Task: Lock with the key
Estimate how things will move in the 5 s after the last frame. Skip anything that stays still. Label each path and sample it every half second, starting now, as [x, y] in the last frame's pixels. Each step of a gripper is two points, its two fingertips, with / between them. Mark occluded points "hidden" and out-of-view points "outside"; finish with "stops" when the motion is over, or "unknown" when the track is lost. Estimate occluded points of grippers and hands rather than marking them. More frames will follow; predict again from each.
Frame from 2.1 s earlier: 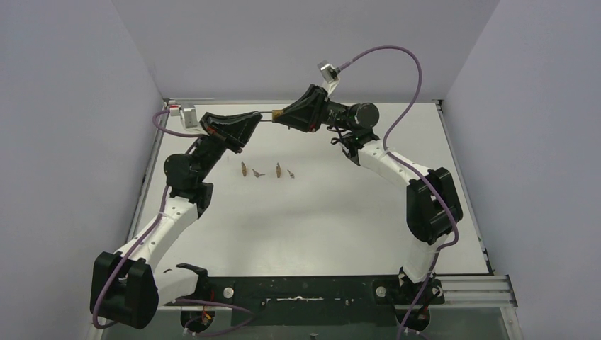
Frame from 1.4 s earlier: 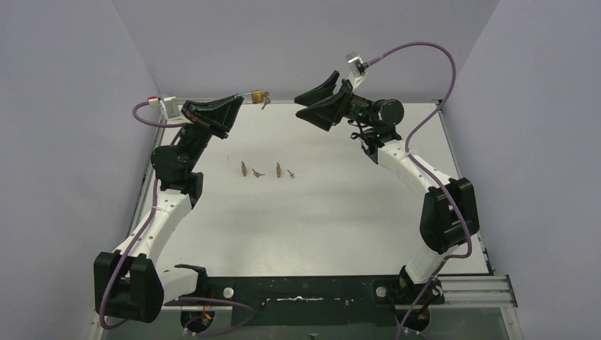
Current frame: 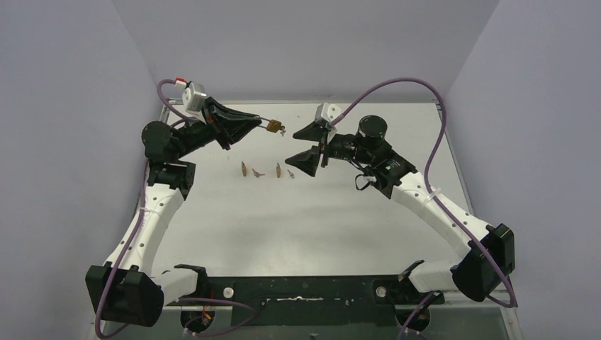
brass padlock: [269, 125] [269, 125] [269, 126] [269, 126] [269, 126] [267, 124] [264, 120] [277, 123] [294, 139] [305, 144] hidden
small silver keys on ring: [283, 131] [283, 131] [283, 131] [283, 131] [283, 131] [284, 128] [301, 133] [322, 138] [338, 138] [335, 152] hidden
robot's left gripper: [260, 118]/[260, 118] [260, 119]/[260, 119] [260, 119]/[260, 119] [260, 119]/[260, 119] [260, 119]/[260, 119] [258, 118]/[258, 118] [254, 115]/[254, 115] [268, 117]/[268, 117] [292, 133]/[292, 133] [301, 138]/[301, 138] [306, 150]/[306, 150]
robot's right gripper: [286, 158]/[293, 137] [283, 156]/[288, 139] [279, 146]/[284, 134] [280, 138]/[282, 132] [280, 134]/[280, 134] [285, 129]/[285, 129] [304, 130]/[304, 130] [327, 136]/[327, 136] [341, 136]/[341, 136] [337, 151]/[337, 151] [339, 154]/[339, 154]

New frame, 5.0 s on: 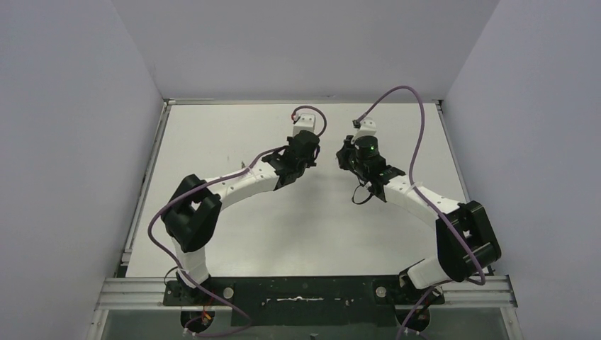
robot's left gripper: [306, 151]/[306, 151] [306, 158]/[306, 158] [306, 163]/[306, 163] [308, 163]/[308, 163] [309, 162]/[309, 162] [310, 163]/[310, 163] [308, 166]/[310, 166] stops
robot's right gripper: [339, 154]/[339, 154] [331, 165]/[331, 165] [330, 171]/[330, 171] [329, 171]/[329, 171] [328, 173]/[328, 173] [332, 169]/[333, 169] stops

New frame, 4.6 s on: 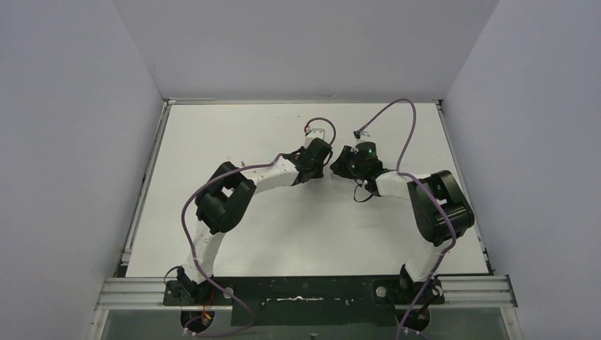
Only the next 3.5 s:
robot's left gripper: [310, 168]/[314, 169] [310, 169]/[312, 169] [309, 170]/[310, 170] [301, 170]/[317, 172] [297, 169]/[317, 171] [296, 144]/[318, 146] [257, 124]/[284, 125] [198, 141]/[225, 135]
robot's right gripper: [333, 167]/[335, 167] [333, 166]/[335, 166] [333, 165]/[335, 166] [333, 165]/[335, 166] [334, 165]/[336, 166] [335, 158]/[342, 160] [349, 140]/[373, 144] [378, 135]/[406, 144]

